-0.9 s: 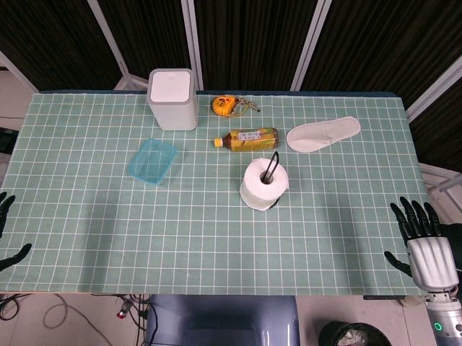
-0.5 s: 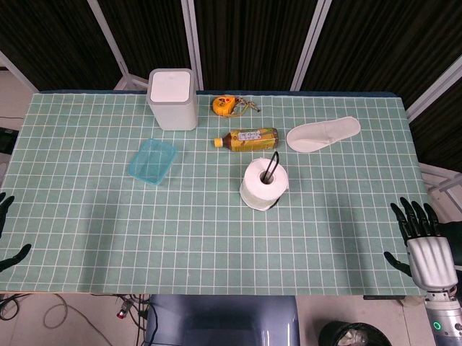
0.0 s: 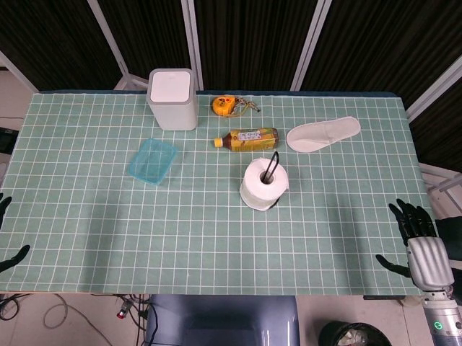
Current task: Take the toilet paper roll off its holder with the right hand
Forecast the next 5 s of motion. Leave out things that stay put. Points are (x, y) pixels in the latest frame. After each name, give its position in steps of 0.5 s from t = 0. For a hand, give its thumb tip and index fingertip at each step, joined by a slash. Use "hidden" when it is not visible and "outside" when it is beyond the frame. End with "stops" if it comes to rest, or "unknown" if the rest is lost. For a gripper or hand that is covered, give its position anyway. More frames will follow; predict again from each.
white toilet paper roll: (264, 184) (264, 184) (264, 184) (264, 184) (264, 184) (263, 184) (262, 181) (261, 176) (270, 156) (307, 119) (340, 126)
right robot hand: (377, 256)/(390, 205) (350, 247)/(368, 192) (317, 224)/(334, 177) (290, 210)/(305, 169) (273, 209)/(286, 168) (262, 203)/(278, 163) (257, 198)/(275, 162) (257, 192)/(275, 157) (266, 177)/(287, 135) (298, 148)/(321, 83) (331, 157)/(355, 94)

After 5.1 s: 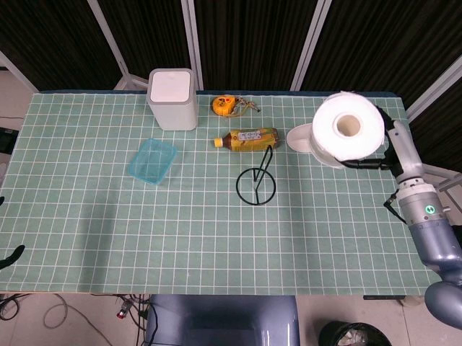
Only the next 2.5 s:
white toilet paper roll: (346, 130) (333, 197) (295, 232) (265, 236) (261, 238) (259, 239)
right robot hand: (337, 161)/(362, 99) (333, 223)/(348, 174) (297, 258)/(305, 210) (272, 260)/(275, 212) (275, 255)/(277, 203) (319, 251)/(324, 197)

